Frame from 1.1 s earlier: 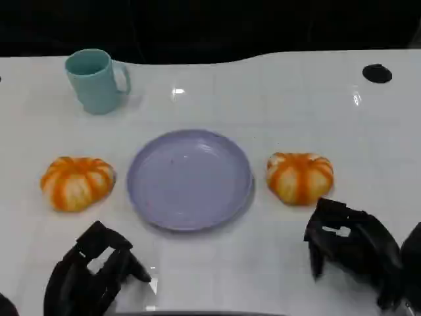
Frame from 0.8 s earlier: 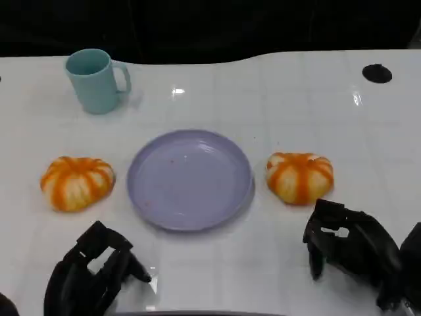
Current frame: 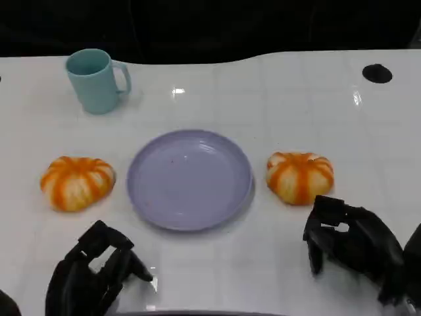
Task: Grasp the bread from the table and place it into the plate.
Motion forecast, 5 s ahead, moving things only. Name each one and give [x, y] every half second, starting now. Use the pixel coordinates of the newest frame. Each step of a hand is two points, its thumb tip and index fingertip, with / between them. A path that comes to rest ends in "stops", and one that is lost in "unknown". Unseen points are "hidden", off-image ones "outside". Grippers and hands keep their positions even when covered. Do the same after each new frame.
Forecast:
orange striped bread: [300, 178] [300, 178] [300, 178] [300, 178] [300, 179] [301, 180] [303, 185] [297, 177] [262, 158] [212, 163] [191, 183]
right robot hand: [316, 273]/[309, 240] [320, 211]/[299, 182] [318, 206]/[299, 140] [311, 208]/[287, 134] [302, 212]/[280, 149] [294, 212]/[278, 163] [292, 212]/[282, 176] [282, 199]/[279, 172] [246, 179]/[246, 150] [199, 182]/[198, 153] [182, 197]/[174, 155]

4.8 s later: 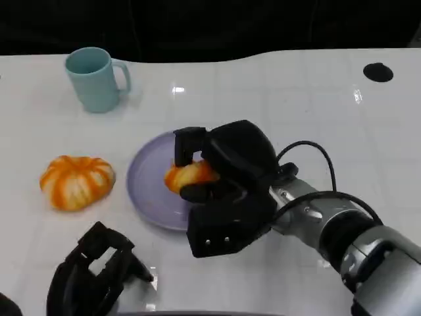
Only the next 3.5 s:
orange striped bread: [195, 176] [185, 194] [185, 201] [185, 205] stops
left robot hand: [152, 280]/[129, 257] [152, 280]/[129, 257] [154, 278]/[131, 255] [157, 276]/[134, 253] [159, 275]/[136, 252] [155, 278]/[132, 255] [153, 278]/[130, 255] [151, 280]/[128, 257]
right robot hand: [181, 192]/[181, 165] [184, 205]/[164, 139] [217, 188]/[198, 122] [247, 185]/[236, 134] [279, 234]/[288, 209] [310, 270]/[321, 226] [317, 273]/[326, 226] [317, 277]/[326, 231]

